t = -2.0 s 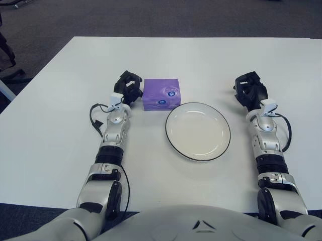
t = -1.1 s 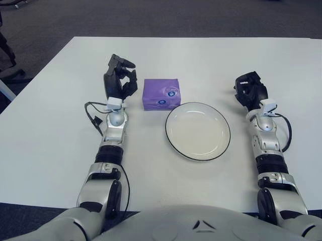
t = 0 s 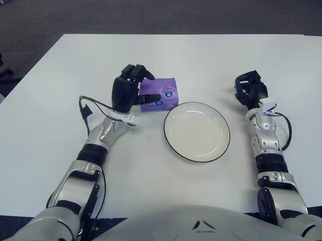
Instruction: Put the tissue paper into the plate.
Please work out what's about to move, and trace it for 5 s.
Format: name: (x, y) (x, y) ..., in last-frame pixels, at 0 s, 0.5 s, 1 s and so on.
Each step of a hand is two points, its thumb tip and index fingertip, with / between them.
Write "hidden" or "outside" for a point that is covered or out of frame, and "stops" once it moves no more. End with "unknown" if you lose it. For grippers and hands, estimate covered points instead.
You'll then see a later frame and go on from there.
purple tissue pack: (159, 94) (161, 94) (160, 94) (161, 92) (161, 90) (160, 87) (157, 85) (154, 83) (153, 83) (153, 80) (167, 77)
hand on the left: (160, 97)/(154, 79) (165, 102)/(167, 76) (167, 106)/(175, 72) (168, 105)/(179, 71) (166, 103)/(180, 70) (162, 100)/(176, 73) (161, 95)/(173, 71) (161, 91)/(170, 70) (161, 92)/(167, 71) (163, 91)/(168, 68) (171, 91)/(180, 64)

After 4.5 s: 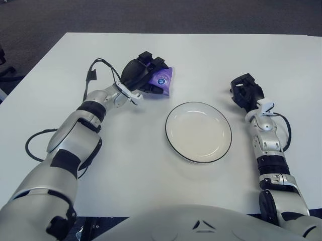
purple tissue pack: (153, 80) (167, 77) (181, 73) (202, 85) (209, 104) (203, 110) (196, 116) (194, 119) stops
hand on the left: (163, 91)/(168, 68) (171, 91)/(180, 64) (180, 91)/(192, 59) (195, 106)/(217, 72) (194, 124)/(225, 93) (187, 127)/(223, 100) (180, 130)/(220, 108) (178, 130)/(223, 108) (180, 127)/(228, 103) (181, 124)/(232, 96) (173, 109)/(216, 72)

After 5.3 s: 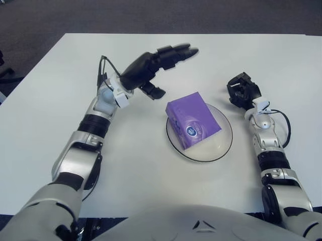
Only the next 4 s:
hand on the left: (164, 94)/(198, 50) (146, 81)/(164, 48) (136, 77)/(150, 51) (125, 69)/(132, 55) (126, 68)/(130, 62) (131, 69)/(134, 66) (136, 71)/(138, 69) (139, 74)/(141, 72) (139, 74)/(141, 73)
hand on the right: (228, 86)/(228, 83) (227, 86)/(228, 83) (228, 86)/(229, 83) (229, 86)/(230, 83) (231, 86)/(233, 83) stops

